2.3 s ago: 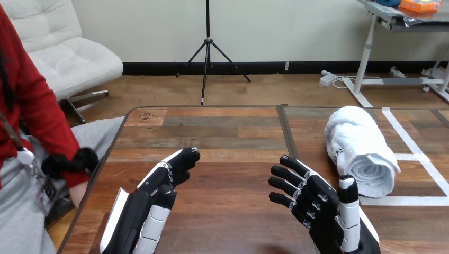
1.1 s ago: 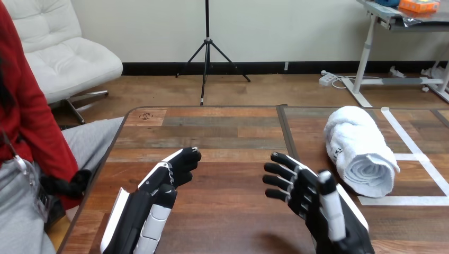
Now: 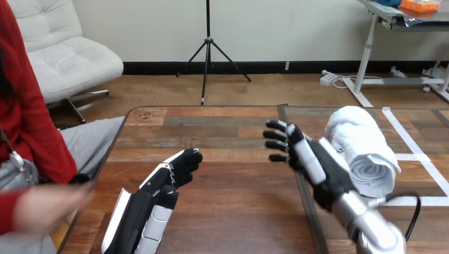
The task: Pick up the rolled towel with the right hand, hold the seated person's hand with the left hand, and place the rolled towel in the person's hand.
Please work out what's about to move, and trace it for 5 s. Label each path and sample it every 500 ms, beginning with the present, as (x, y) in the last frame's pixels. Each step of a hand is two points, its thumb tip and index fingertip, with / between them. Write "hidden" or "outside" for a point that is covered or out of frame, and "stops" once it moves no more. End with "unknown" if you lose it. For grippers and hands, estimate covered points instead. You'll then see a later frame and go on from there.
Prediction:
left robot hand: (168, 188)/(199, 151) (168, 188)/(199, 151) (169, 188)/(199, 151) (169, 189)/(199, 152) (169, 189)/(199, 152) (169, 188)/(199, 152) (167, 186)/(198, 149) (166, 181)/(197, 143) stops
right robot hand: (290, 126)/(267, 123) (291, 110)/(284, 110) (300, 98)/(305, 96) (307, 85)/(319, 80) (310, 73)/(326, 67) (313, 60)/(337, 54) (317, 54)/(351, 42) (325, 56)/(373, 33) (329, 82)/(386, 51) (331, 99)/(389, 66) (331, 120)/(387, 86)
human hand on the right: (81, 187)/(94, 186) (149, 165)/(154, 173) (169, 172)/(176, 182) (171, 174)/(177, 182) (171, 174)/(177, 182) (172, 174)/(178, 182) (176, 174)/(181, 181) (182, 173)/(185, 179) stops

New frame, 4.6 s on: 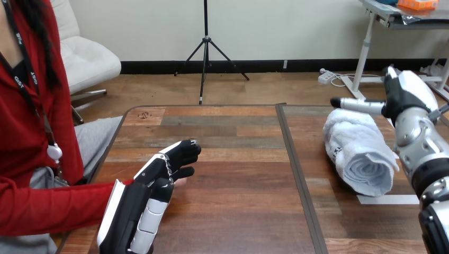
white rolled towel: (360, 152) (360, 152) (359, 151) (358, 151) (354, 152) (349, 155) (346, 156) (343, 157) (340, 157) (334, 157) (322, 155)
left robot hand: (165, 180)/(196, 142) (162, 180)/(194, 142) (162, 179)/(194, 142) (161, 179)/(194, 142) (161, 178)/(192, 140) (159, 178)/(192, 140) (157, 178)/(189, 140) (155, 179)/(187, 139) (152, 179)/(184, 139) (151, 179)/(182, 138) (150, 178)/(179, 138)
right robot hand: (331, 102)/(389, 68) (331, 125)/(386, 91) (327, 142)/(379, 107) (323, 159)/(372, 123) (320, 161)/(366, 132) (326, 160)/(368, 136) (327, 162)/(362, 136) (328, 164)/(357, 136) (328, 166)/(351, 135) (324, 166)/(348, 135) (312, 165)/(336, 137)

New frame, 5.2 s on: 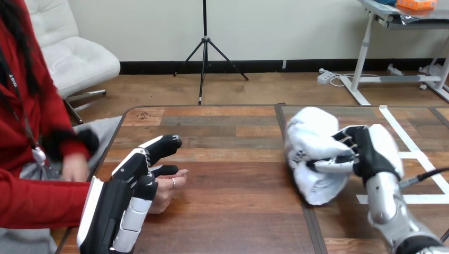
white rolled towel: (316, 155) (307, 144) (306, 118) (306, 96) (308, 89) (312, 88) (314, 89) stops
left robot hand: (149, 178)/(178, 138) (154, 180)/(172, 139) (162, 183)/(162, 141) (167, 180)/(154, 131) (173, 177)/(150, 120) (176, 183)/(149, 120) (171, 192)/(148, 125) (166, 201)/(146, 130) (161, 209)/(145, 134) (159, 212)/(143, 140) (162, 217)/(148, 148)
right robot hand: (307, 164)/(331, 138) (296, 157)/(322, 129) (294, 138)/(323, 105) (294, 123)/(325, 84) (295, 120)/(329, 78) (298, 121)/(333, 78) (299, 120)/(334, 78) stops
human hand on the right: (189, 171)/(186, 178) (189, 171)/(186, 178) (189, 171)/(186, 178) (190, 171)/(187, 178) (190, 171)/(187, 177) (189, 171)/(185, 176) (192, 174)/(187, 176) (195, 178)/(188, 176) (199, 181)/(189, 176) (202, 185)/(193, 178) (203, 186)/(194, 179)
human hand on the left: (67, 182)/(77, 189) (59, 120)/(66, 139) (35, 35)/(32, 54) (16, 49)/(1, 39) (1, 55)/(0, 45) (4, 73)/(5, 64) (24, 102)/(27, 99) (43, 130)/(50, 133) (59, 153)/(69, 160) outside outside

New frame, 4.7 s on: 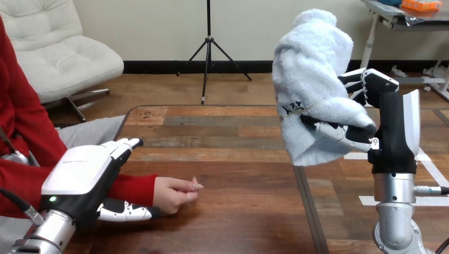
left robot hand: (159, 213)/(142, 142) (165, 220)/(152, 152) (166, 229)/(160, 162) (165, 230)/(164, 165) (164, 230)/(168, 168) (162, 228)/(170, 170) (159, 222)/(167, 169) (156, 216)/(165, 169) (154, 214)/(162, 169) (153, 213)/(159, 171) (152, 212)/(156, 172)
human hand on the right: (203, 187)/(194, 179) (203, 186)/(194, 179) (205, 186)/(196, 180) (206, 187)/(198, 180) (207, 189)/(200, 180) (209, 189)/(203, 180) (212, 188)/(206, 180) (215, 188)/(209, 180) stops

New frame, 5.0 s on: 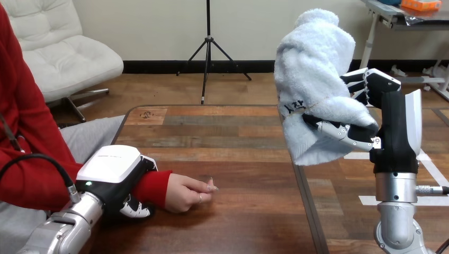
white rolled towel: (319, 89) (321, 88) (324, 87) (322, 92) (316, 101) (310, 109) (304, 121) (297, 134) (288, 146) (281, 153) (275, 154)
left robot hand: (152, 212)/(156, 172) (153, 212)/(156, 172) (155, 211)/(155, 173) (155, 211)/(154, 173) (154, 211)/(153, 172) (153, 211)/(152, 171) (153, 207)/(150, 167) (153, 201)/(150, 159) (154, 196)/(149, 154) (155, 191)/(150, 147) (156, 186)/(151, 141)
right robot hand: (303, 117)/(340, 76) (305, 116)/(343, 76) (307, 115)/(346, 75) (306, 119)/(343, 79) (302, 126)/(338, 87) (298, 133)/(332, 96) (293, 142)/(326, 106) (287, 152)/(319, 118) (279, 163)/(308, 130) (272, 169)/(299, 137) (266, 170)/(293, 137)
human hand on the right: (217, 188)/(211, 182) (217, 187)/(211, 181) (216, 185)/(210, 181) (215, 184)/(210, 180) (214, 183)/(210, 180) (212, 182)/(210, 180) (211, 177)/(212, 177) (209, 169)/(213, 168) (211, 164)/(214, 163) (211, 157)/(215, 157) (212, 150)/(216, 150)

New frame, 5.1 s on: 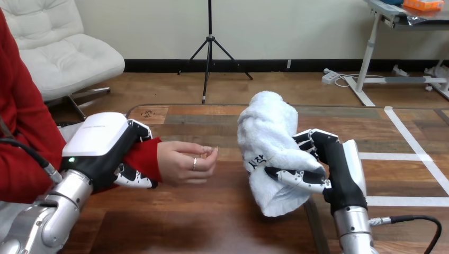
white rolled towel: (274, 154) (264, 155) (254, 156) (243, 156) (233, 155) (229, 152) (229, 149) (230, 147) (230, 146) (229, 145) (227, 143)
left robot hand: (156, 185)/(152, 140) (157, 183)/(152, 138) (158, 182)/(153, 137) (159, 180)/(153, 135) (160, 177)/(153, 131) (161, 174)/(154, 128) (162, 171)/(154, 125) (163, 168)/(155, 122) (163, 165)/(155, 118) (163, 162)/(155, 116) (162, 160)/(154, 114)
right robot hand: (265, 170)/(292, 137) (256, 171)/(282, 138) (247, 172)/(273, 139) (237, 173)/(262, 138) (226, 173)/(252, 137) (221, 171)/(247, 134) (221, 168)/(246, 131) (222, 167)/(247, 129) (221, 166)/(247, 127) (220, 165)/(245, 126) (219, 163)/(243, 124)
human hand on the right: (212, 149)/(217, 149) (209, 138)/(225, 151) (207, 127)/(234, 153) (203, 120)/(239, 156) (201, 116)/(241, 151) (200, 113)/(241, 144) (201, 110)/(240, 136) (204, 108)/(240, 128) (205, 107)/(239, 123) (204, 107)/(236, 121) (204, 108)/(231, 117)

